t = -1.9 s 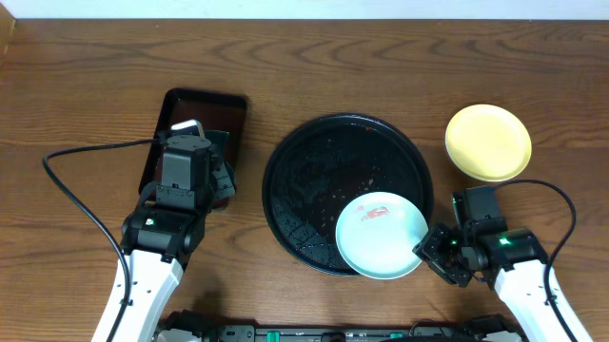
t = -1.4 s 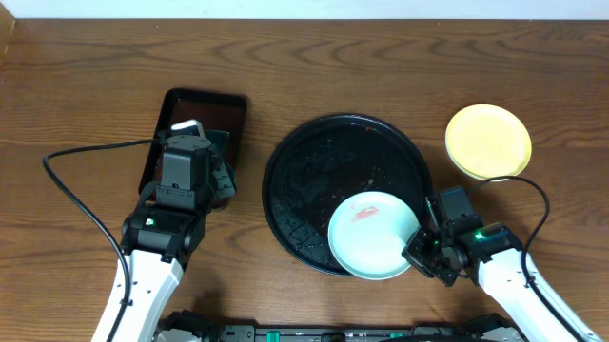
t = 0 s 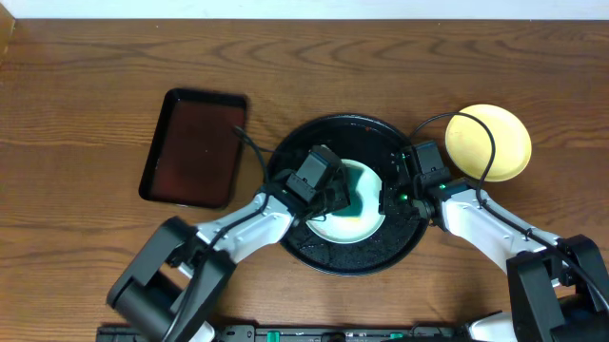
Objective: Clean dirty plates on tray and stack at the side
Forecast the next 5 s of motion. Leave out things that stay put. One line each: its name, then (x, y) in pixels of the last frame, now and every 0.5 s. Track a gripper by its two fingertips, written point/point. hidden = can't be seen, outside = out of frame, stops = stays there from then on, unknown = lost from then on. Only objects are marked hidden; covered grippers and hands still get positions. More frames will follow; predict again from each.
pale mint plate: (344, 201) (344, 201) (344, 201) (343, 199) (344, 201) (344, 201) (344, 201) (344, 199) (345, 200) (346, 203) (355, 180)
green and yellow sponge: (347, 192) (324, 167) (331, 172) (331, 182) (317, 128) (329, 169) (328, 194) (328, 187) (347, 190) (316, 171) (231, 141)
robot's left gripper: (344, 193)/(346, 193) (304, 171)/(306, 171) (331, 169)/(333, 169) (325, 185)/(327, 185) (304, 126)/(306, 126) (335, 186)/(337, 187) (318, 197)/(320, 197) (309, 187)/(311, 187) (345, 184)/(347, 184) (333, 180)/(336, 180) (205, 147)/(207, 146)
robot's right gripper: (384, 200)/(384, 200) (385, 203)/(385, 203) (386, 203)/(386, 203) (385, 204)/(385, 204) (387, 206)/(387, 206) (387, 206)/(387, 206) (387, 207)/(387, 207) (385, 208)/(385, 208) (387, 208)/(387, 208) (387, 209)/(387, 209) (398, 173)/(398, 173)

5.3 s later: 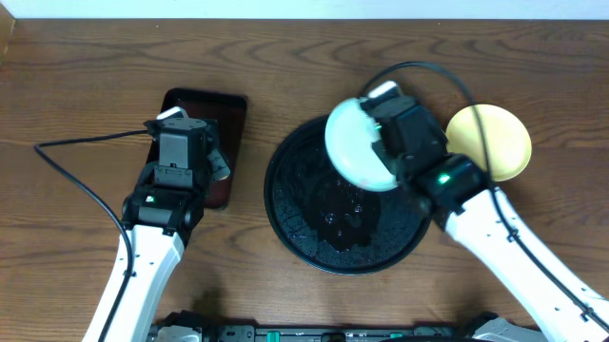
pale mint plate: (366, 144) (364, 105) (376, 117) (411, 125) (458, 130) (492, 133) (489, 136) (485, 139) stops
green and yellow sponge: (207, 152) (214, 158) (193, 137) (183, 130) (189, 143) (194, 154) stops
robot's left gripper: (199, 151)/(202, 150) (204, 157)/(206, 156) (202, 150)/(204, 149) (176, 149)/(197, 139) (151, 132)/(184, 115) (152, 136)/(185, 119) stops
robot's right gripper: (404, 118)/(404, 118) (374, 82)/(374, 82) (399, 122)/(399, 122) (453, 123)/(453, 123) (534, 130)/(534, 130) (532, 148)/(536, 151) (519, 143)/(559, 179) (433, 222)/(474, 242) (429, 203)/(470, 211) (433, 196)/(477, 186) (445, 195)/(498, 193)

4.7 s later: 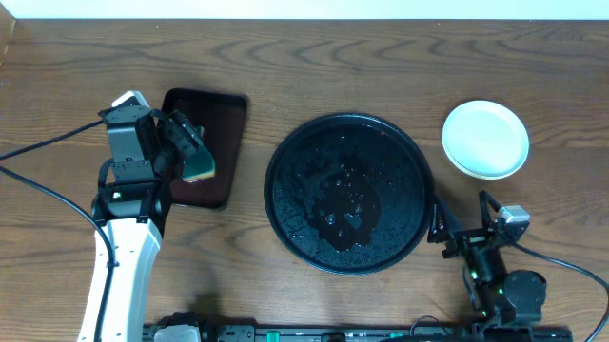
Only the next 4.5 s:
robot's left gripper: (152, 136)/(185, 119) (152, 136)/(186, 119) (152, 136)/(185, 119) (154, 156)/(190, 143) (167, 186)/(206, 183) (171, 196)/(209, 194) stops
robot's right gripper: (436, 196)/(480, 193) (445, 196)/(498, 192) stops

